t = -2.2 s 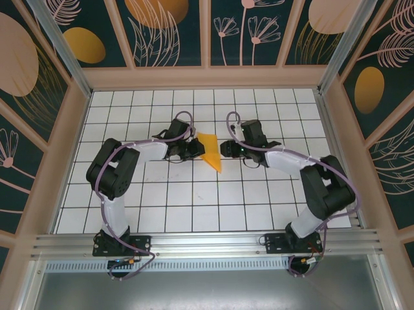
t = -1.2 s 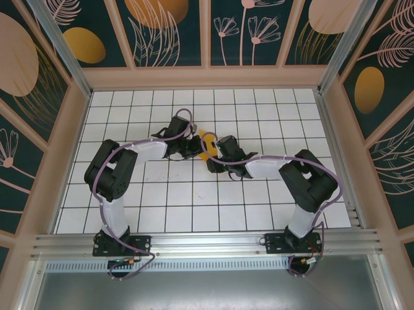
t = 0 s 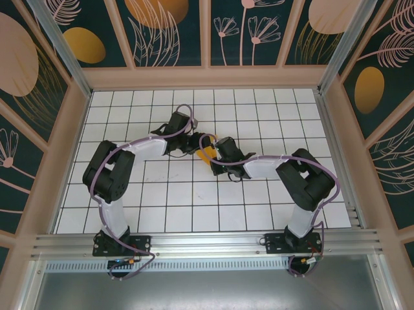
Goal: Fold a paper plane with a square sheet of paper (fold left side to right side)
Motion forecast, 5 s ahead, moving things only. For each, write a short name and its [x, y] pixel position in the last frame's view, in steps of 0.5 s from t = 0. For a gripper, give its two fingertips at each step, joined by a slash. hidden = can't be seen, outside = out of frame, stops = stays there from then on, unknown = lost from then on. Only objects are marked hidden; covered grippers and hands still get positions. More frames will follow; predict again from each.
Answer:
robot's left gripper: [203, 148]/[210, 144] [195, 145]/[202, 141] [203, 153]/[209, 149] [205, 152]/[211, 149] [207, 149]/[211, 147] [207, 149]/[211, 147] [206, 152]/[212, 149] stops
robot's right gripper: [213, 164]/[215, 164] [216, 164]/[216, 164] [214, 163]/[215, 163] [216, 164]/[216, 164] [216, 164]/[217, 165] [216, 164]/[216, 164] [215, 164]/[216, 164] [215, 164]/[216, 165] [213, 163]/[217, 164] [221, 147]/[226, 150] [217, 148]/[221, 150]

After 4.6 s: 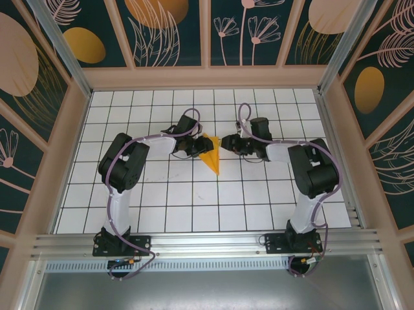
robot's right gripper: [220, 144]/[224, 146] [217, 148]/[221, 150] [216, 148]/[217, 148] [217, 150]/[218, 150] [217, 150]/[218, 150] [217, 150]/[218, 150] [217, 150]/[218, 151] [217, 150]/[218, 150] [219, 140]/[223, 141] [207, 160]/[211, 161] [209, 164]/[213, 165]

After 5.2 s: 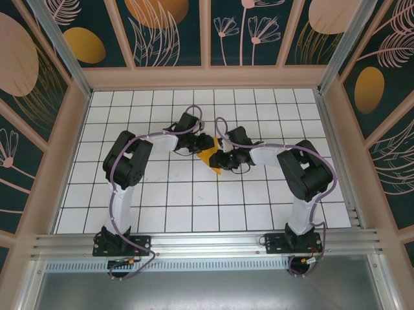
robot's left gripper: [209, 148]/[213, 146] [209, 148]/[213, 146] [209, 148]/[213, 146] [209, 148]/[213, 146] [209, 148]/[214, 147] [209, 148]/[214, 147] [209, 148]/[214, 146] [208, 143]/[212, 141] [195, 130]/[200, 128] [192, 130]/[196, 129] [211, 157]/[215, 155]
robot's right gripper: [209, 165]/[214, 166] [210, 167]/[213, 168] [212, 168]/[215, 169] [214, 171]/[216, 171] [218, 177]/[219, 177] [215, 166]/[216, 167] [216, 171]/[217, 171] stops

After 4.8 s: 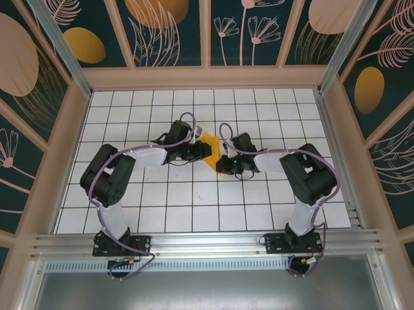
orange folded paper: [210, 151] [210, 151] [210, 151] [210, 151] [210, 151] [211, 151] [211, 151] [211, 151] [211, 151] [212, 146] [213, 119]
robot's left gripper: [208, 154]/[212, 153] [215, 159]/[218, 157] [216, 160]/[219, 158] [216, 159]/[219, 157] [212, 149]/[216, 148] [204, 137]/[209, 135] [187, 120]/[194, 117] [201, 145]/[208, 141] [207, 145]/[213, 142] [212, 141]/[213, 140] [212, 100]/[213, 100]
robot's right gripper: [217, 170]/[217, 170] [217, 170]/[217, 170] [217, 170]/[217, 170] [217, 170]/[217, 170] [217, 170]/[217, 170] [217, 170]/[217, 170] [216, 162]/[221, 162] [240, 158]/[249, 161] [243, 160]/[252, 163] [244, 157]/[255, 162] [242, 142]/[247, 145]

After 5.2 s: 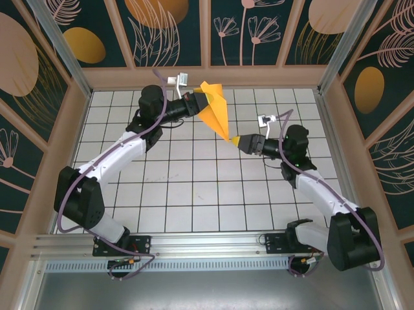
orange folded paper: [213, 108] [215, 116] [218, 117] [228, 126] [227, 144] [221, 154] [219, 155] [219, 155] [220, 156] [221, 160] [221, 165]
robot's left gripper: [211, 98]/[212, 97] [214, 105]/[214, 105] [211, 109]/[215, 106] [161, 101]/[177, 97] [144, 105]/[162, 100] [146, 106]/[164, 100] [154, 117]/[172, 107] [197, 145]/[209, 139] [210, 149]/[217, 145] [214, 153]/[214, 153] [216, 156]/[217, 156]
robot's right gripper: [232, 139]/[236, 138] [221, 131]/[223, 130] [222, 131]/[222, 131] [234, 134]/[235, 134] [230, 155]/[231, 155] [218, 165]/[223, 162] [214, 159]/[232, 153] [249, 148]/[266, 153] [251, 149]/[263, 155] [247, 148]/[255, 152] [233, 147]/[237, 148]

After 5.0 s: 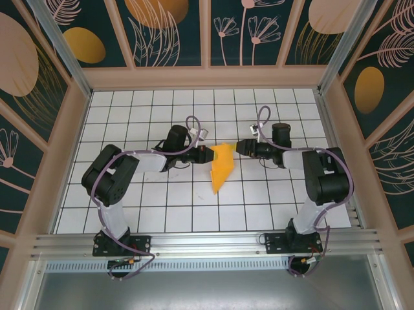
robot's left gripper: [216, 156]/[217, 156] [217, 156]/[217, 156] [202, 147]/[211, 148] [211, 170]/[222, 175] [210, 166]/[222, 171] [210, 168]/[222, 173] [214, 174]/[227, 180] [211, 172]/[222, 177] [212, 175]/[219, 178] [215, 176]/[215, 176] [220, 176]/[221, 176]
robot's right gripper: [232, 147]/[237, 148] [228, 152]/[230, 152] [231, 152]/[231, 152] [231, 152]/[231, 152] [227, 148]/[228, 148] [227, 148]/[227, 148] [227, 148]/[227, 148] [227, 148]/[227, 148] [226, 150]/[227, 150] [226, 151]/[227, 151] [233, 140]/[240, 146]

